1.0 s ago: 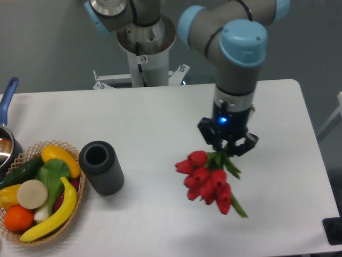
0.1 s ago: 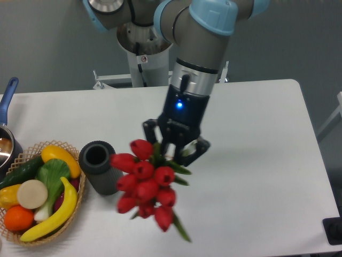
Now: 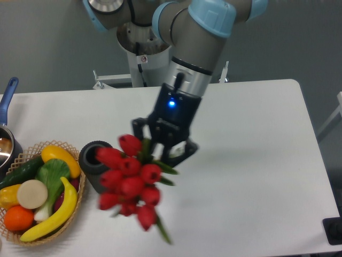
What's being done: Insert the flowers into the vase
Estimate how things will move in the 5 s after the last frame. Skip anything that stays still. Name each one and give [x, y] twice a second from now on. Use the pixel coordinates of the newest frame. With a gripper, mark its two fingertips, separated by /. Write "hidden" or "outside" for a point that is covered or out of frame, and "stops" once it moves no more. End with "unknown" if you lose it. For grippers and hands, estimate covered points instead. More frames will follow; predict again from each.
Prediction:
red tulip bouquet: [133, 181] [84, 161] [69, 137] [79, 131] [85, 128] [89, 127] [91, 135] [93, 144] [96, 153] stops
gripper: [156, 177]/[156, 177] [90, 168]/[90, 168] [68, 140]/[68, 140] [76, 140]/[76, 140] [87, 145]/[87, 145] [85, 140]/[85, 140] [87, 145]/[86, 144] [96, 160]/[92, 153] [114, 167]/[96, 138] [121, 167]/[103, 139] [136, 165]/[116, 138]

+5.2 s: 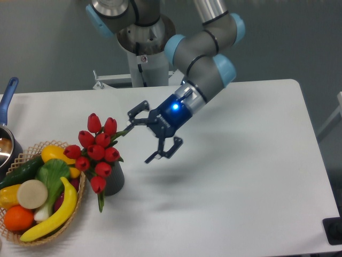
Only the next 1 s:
gripper: [146, 161]/[124, 136] [185, 146]/[158, 128] [231, 136]/[203, 125]

